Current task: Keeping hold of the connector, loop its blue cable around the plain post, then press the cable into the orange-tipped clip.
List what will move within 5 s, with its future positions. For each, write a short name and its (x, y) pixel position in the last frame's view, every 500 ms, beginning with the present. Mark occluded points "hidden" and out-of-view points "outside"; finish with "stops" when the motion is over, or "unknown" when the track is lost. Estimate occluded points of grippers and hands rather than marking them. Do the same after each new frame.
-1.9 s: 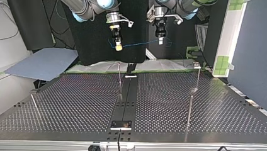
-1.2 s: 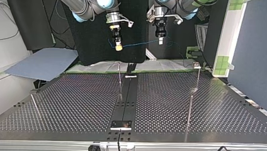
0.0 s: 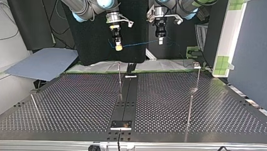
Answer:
blue cable: (149, 43) (149, 43) (149, 43) (149, 41) (150, 40) (151, 39) (151, 42) (153, 49) (155, 59) (159, 68) (169, 76)
robot's left gripper: (161, 44) (161, 44) (161, 44) (161, 44) (162, 43) (166, 40) (167, 41) (171, 49) (177, 58) (186, 69) (206, 77)
robot's right gripper: (119, 48) (119, 48) (119, 48) (120, 46) (120, 45) (120, 45) (118, 49) (120, 57) (119, 69) (115, 76) (112, 82)

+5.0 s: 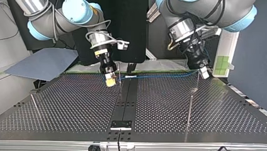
blue cable: (169, 76) (172, 86) (175, 97) (179, 106) (183, 109) (178, 110) (174, 108) (170, 103) (170, 102) (169, 99) (168, 97)
robot's left gripper: (206, 77) (215, 95) (216, 106) (229, 120) (239, 124) (220, 120) (213, 113) (209, 115) (205, 110) (198, 107) (198, 107)
robot's right gripper: (112, 82) (114, 89) (117, 94) (120, 95) (120, 96) (119, 97) (119, 96) (124, 88) (124, 83) (125, 75) (127, 71)

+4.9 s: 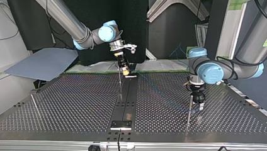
blue cable: (169, 98) (168, 96) (167, 95) (166, 94) (165, 93) (164, 92) (164, 92) (163, 92) (163, 93) stops
robot's right gripper: (126, 72) (129, 66) (127, 62) (124, 57) (119, 51) (116, 43) (115, 44) (113, 47) (109, 47) (105, 46) (102, 46)

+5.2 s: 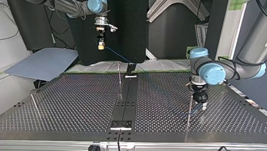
robot's left gripper: (201, 106) (202, 106) (205, 106) (202, 106) (202, 102) (202, 97) (202, 87) (218, 96) (213, 100) (193, 100) (191, 92)
robot's right gripper: (102, 47) (96, 50) (97, 50) (99, 49) stops

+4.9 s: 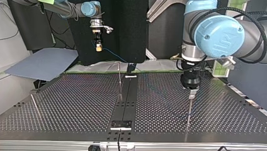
robot's left gripper: (190, 93) (197, 87) (197, 86) (202, 86) (204, 86) (200, 88) (184, 95) (176, 110) (173, 109) (168, 105) (166, 106)

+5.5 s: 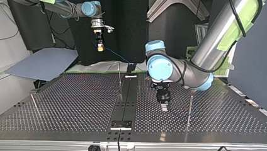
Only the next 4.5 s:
robot's left gripper: (166, 107) (169, 106) (166, 105) (166, 100) (164, 96) (159, 90) (154, 85) (154, 80) (152, 76) (150, 73)
robot's right gripper: (101, 49) (102, 49) (102, 49) (102, 49) (102, 49) (103, 49) (105, 48) (106, 48) stops

